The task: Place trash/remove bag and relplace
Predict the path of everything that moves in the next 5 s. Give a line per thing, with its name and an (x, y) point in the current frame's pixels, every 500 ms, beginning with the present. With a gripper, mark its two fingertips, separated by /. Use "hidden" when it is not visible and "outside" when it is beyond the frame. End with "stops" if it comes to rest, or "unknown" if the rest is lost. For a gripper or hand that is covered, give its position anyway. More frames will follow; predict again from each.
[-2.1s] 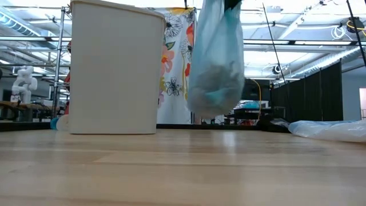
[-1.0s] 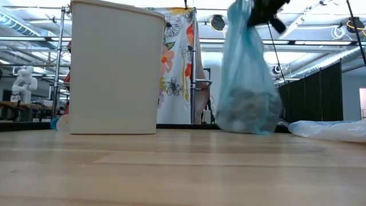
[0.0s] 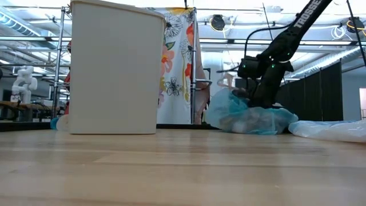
filled blue trash bag: (248, 113) (248, 105) (253, 101) (257, 100) (255, 100) (254, 101) (253, 108) (251, 112) (250, 104) (250, 101) (250, 105)
robot's right gripper: (250, 132)/(250, 132) (245, 105)/(254, 110) (256, 84)/(267, 92) (287, 97)/(299, 100) (284, 70)/(295, 74) (262, 52)/(263, 52) (242, 84)/(242, 84) (224, 127)/(224, 127) (227, 92)/(227, 92) (243, 30)/(243, 30) (288, 24)/(288, 24)

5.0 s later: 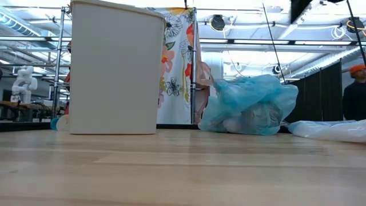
white plastic bin liner: (332, 130) (332, 130) (332, 130) (333, 131) (335, 117) (332, 84) (249, 64) (167, 45) (133, 40) (131, 45) (130, 49)
robot's right gripper: (288, 24)/(288, 24) (306, 41)/(311, 42) (313, 91)/(329, 93) (313, 126)/(339, 128) (333, 136)/(335, 136) (303, 57)/(303, 57) (244, 5)/(244, 5) outside outside outside outside

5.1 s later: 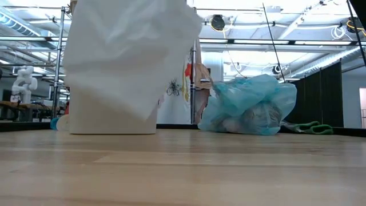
white plastic bin liner: (129, 50) (120, 67) (119, 68) (116, 69) (103, 58) (89, 43) (74, 23) (65, 7) (89, 4) (123, 5) (125, 10)

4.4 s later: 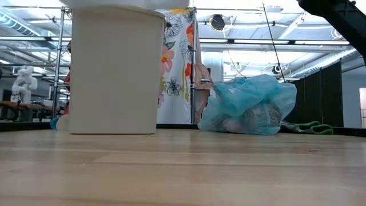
white plastic bin liner: (123, 4) (125, 9) (127, 14) (114, 20) (110, 22) (102, 16) (94, 10) (100, 11) (106, 8) (152, 16) (152, 18)

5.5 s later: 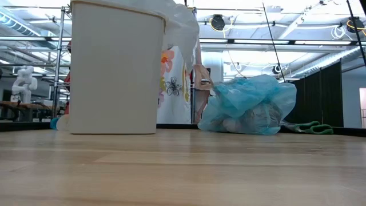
white plastic bin liner: (153, 20) (146, 13) (114, 16) (117, 24) (120, 24) (124, 24) (124, 23) (123, 23) (121, 24) stops
beige trash bin: (116, 68) (116, 68) (116, 68) (122, 68) (128, 69) (134, 69) stops
robot's right gripper: outside (163, 11)/(163, 11) (118, 9)/(118, 9) (123, 7)/(123, 7) outside outside outside outside outside outside outside

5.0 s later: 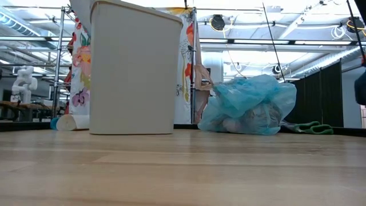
white plastic bin liner: (119, 24) (120, 23) (122, 21) (125, 20) (126, 19) (126, 19) (126, 19) (126, 19) (128, 19) (131, 18) (133, 17)
robot's left gripper: outside (78, 1)/outside (116, 0)/outside outside outside outside outside outside outside outside outside

